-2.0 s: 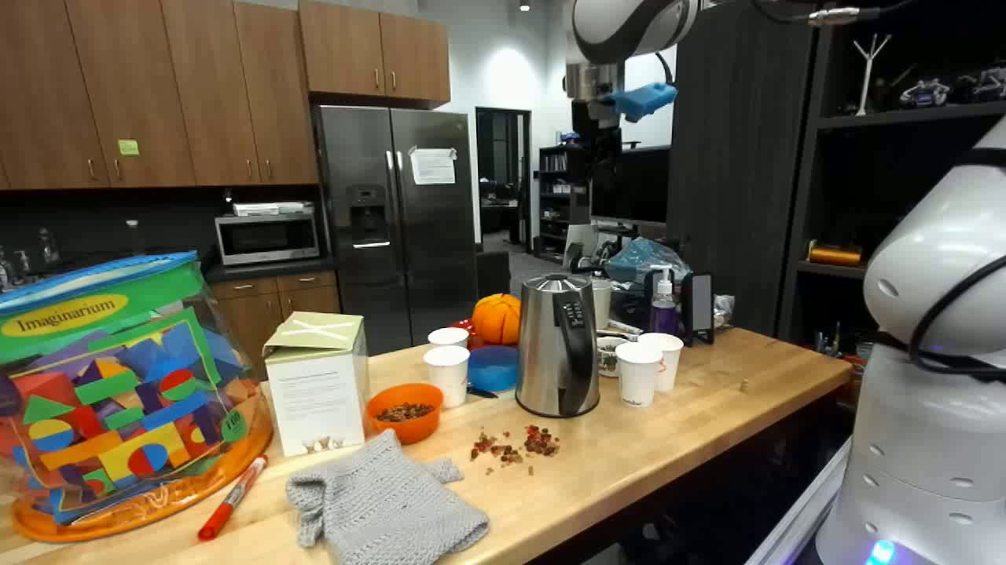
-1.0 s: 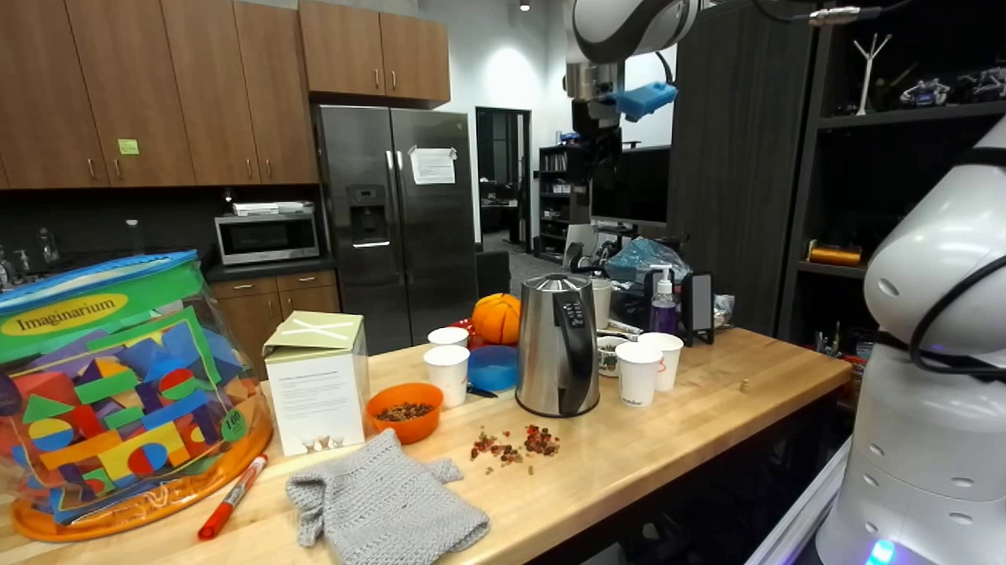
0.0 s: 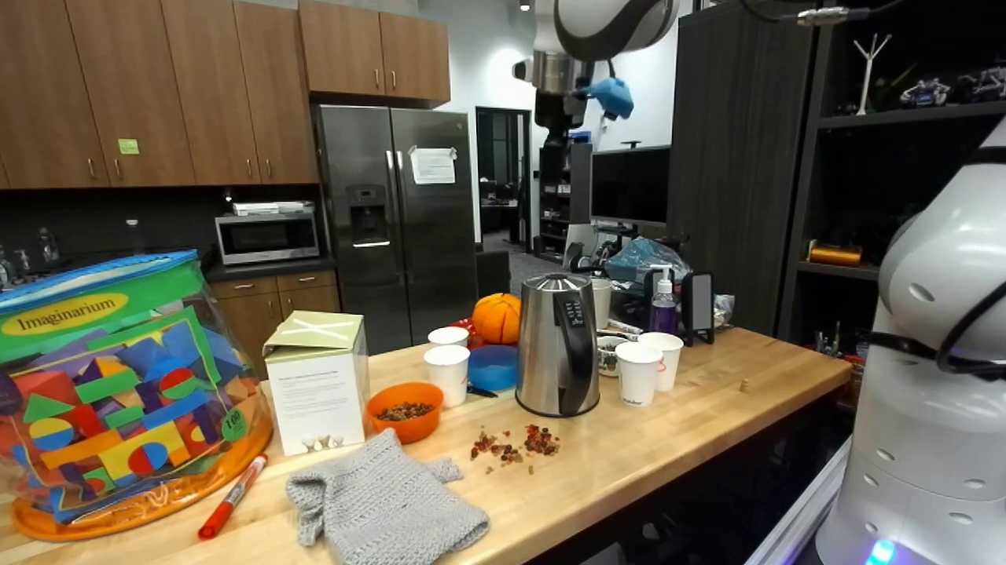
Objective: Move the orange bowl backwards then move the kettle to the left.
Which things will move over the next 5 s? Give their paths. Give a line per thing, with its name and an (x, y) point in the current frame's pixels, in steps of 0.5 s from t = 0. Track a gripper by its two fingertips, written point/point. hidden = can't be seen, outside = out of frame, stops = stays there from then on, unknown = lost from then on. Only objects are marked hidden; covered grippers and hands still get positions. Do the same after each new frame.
gripper: (554, 186)/(549, 206) (521, 203)/(532, 218) (513, 247)/(540, 261) (502, 278)/(535, 292) (479, 291)/(511, 312) (462, 318)/(495, 337) (458, 316)/(493, 335) (451, 326)/(491, 344) (436, 366)/(485, 381) (417, 387)/(468, 399) (413, 394)/(458, 407)

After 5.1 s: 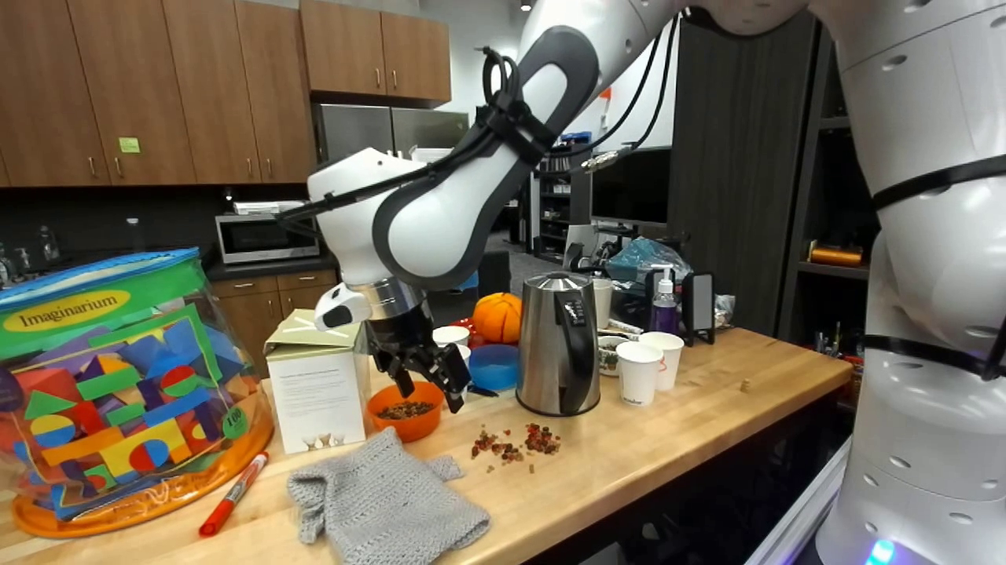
gripper: (412, 395)/(457, 408) (418, 404)/(459, 418) (428, 414)/(468, 427) (428, 407)/(464, 421) (420, 400)/(453, 415) (415, 405)/(445, 422) (420, 401)/(443, 423) (425, 392)/(442, 418) (414, 398)/(431, 425) (409, 389)/(425, 418) (411, 381)/(423, 410)

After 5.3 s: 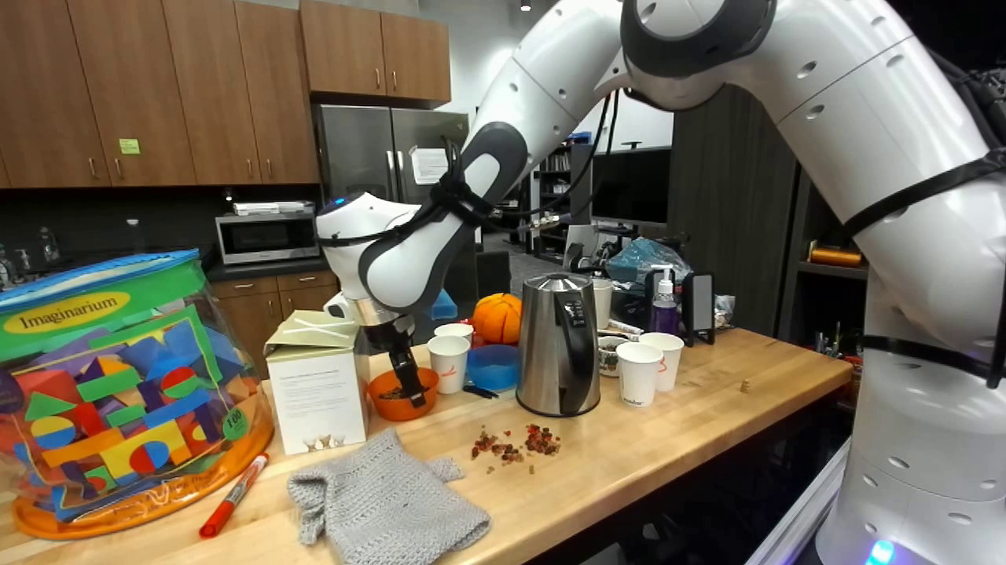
orange bowl: (402, 394) (401, 392) (400, 389) (398, 386) (397, 382) (396, 378) (395, 375) stops
gripper: (410, 373)/(421, 402) (411, 372)/(420, 400) (413, 376)/(418, 405) (410, 373)/(414, 401) (404, 366)/(406, 394) (398, 367)/(401, 395) (398, 369)/(401, 396) (401, 359)/(403, 386) (404, 352)/(406, 378) stops

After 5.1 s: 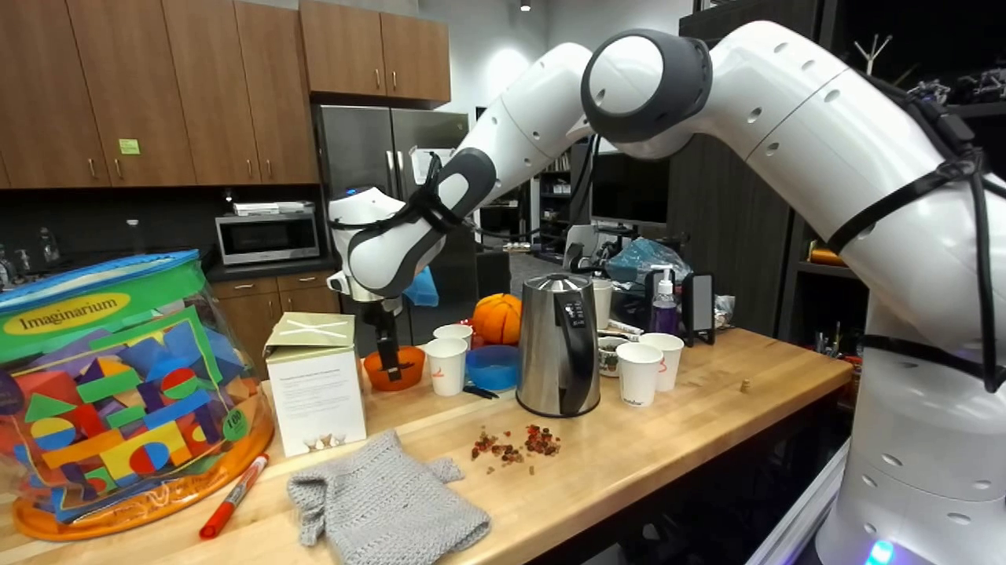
gripper: (395, 350)/(397, 376) (384, 335)/(387, 361) (393, 307)/(402, 333) (425, 276)/(446, 297) (478, 242)/(499, 264) (534, 231)/(554, 254) (580, 225)/(597, 251) (614, 236)/(631, 262) (619, 264)/(643, 286) (603, 280)/(633, 300) (599, 311)/(632, 329)

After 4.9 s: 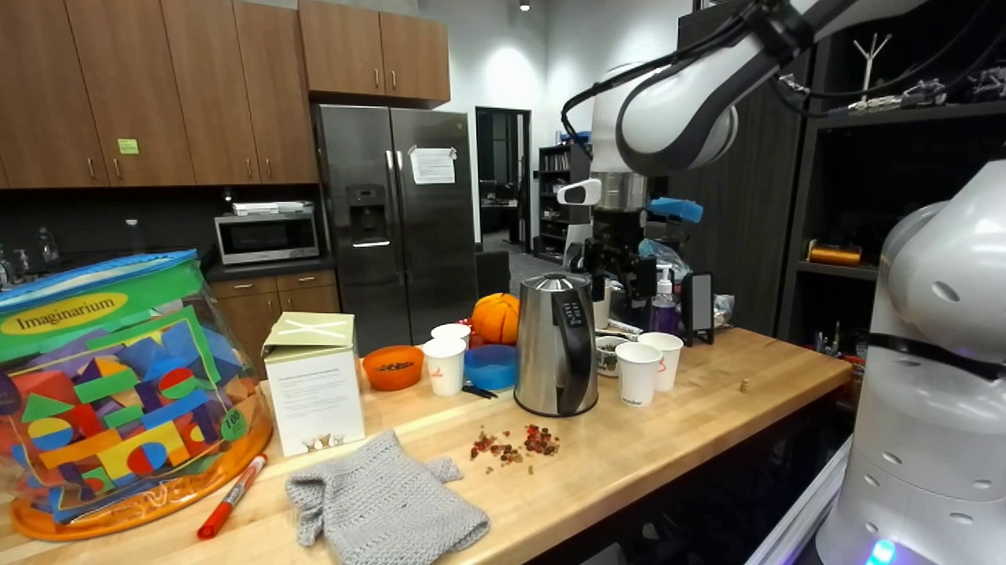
gripper: (598, 303)/(631, 322) (603, 311)/(636, 328) (619, 292)/(649, 310) (622, 303)/(652, 321) (628, 327)/(655, 344) (621, 317)/(642, 337) (603, 303)/(619, 327) (584, 304)/(600, 328) (576, 308)/(594, 332) (571, 309)/(590, 333) (560, 311)/(582, 335)

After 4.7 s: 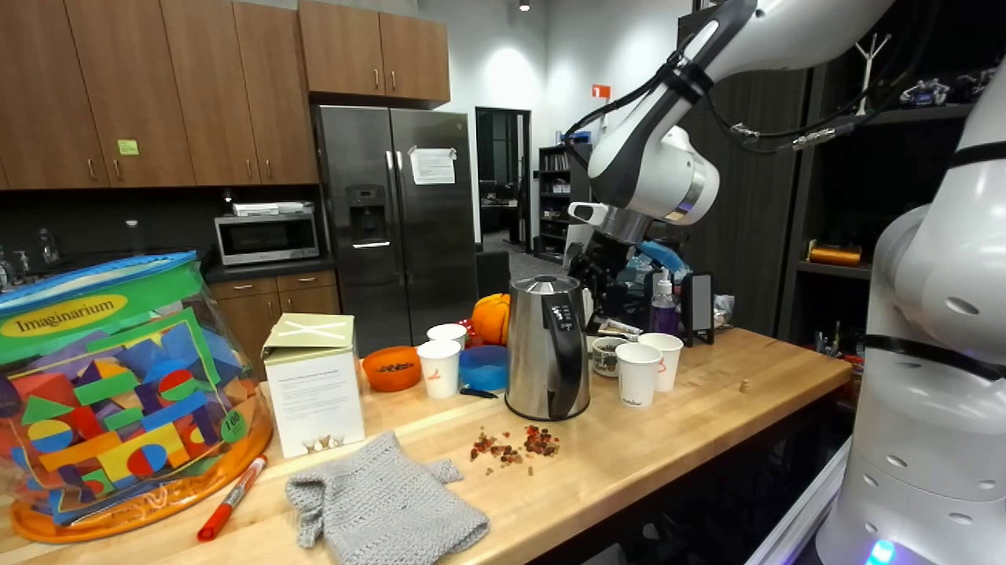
steel kettle: (547, 350) (537, 354) (533, 356) (529, 358) (523, 360) (515, 363) (509, 365) (503, 368) (496, 370) (485, 373) (474, 375)
gripper: (569, 310)/(589, 333) (557, 312)/(579, 336) (553, 314)/(576, 338) (548, 315)/(572, 339) (540, 317)/(566, 341) (532, 322)/(559, 346) (524, 329)/(552, 352) (518, 333)/(548, 355) (508, 331)/(539, 353) (498, 333)/(530, 354) (487, 336)/(519, 356)

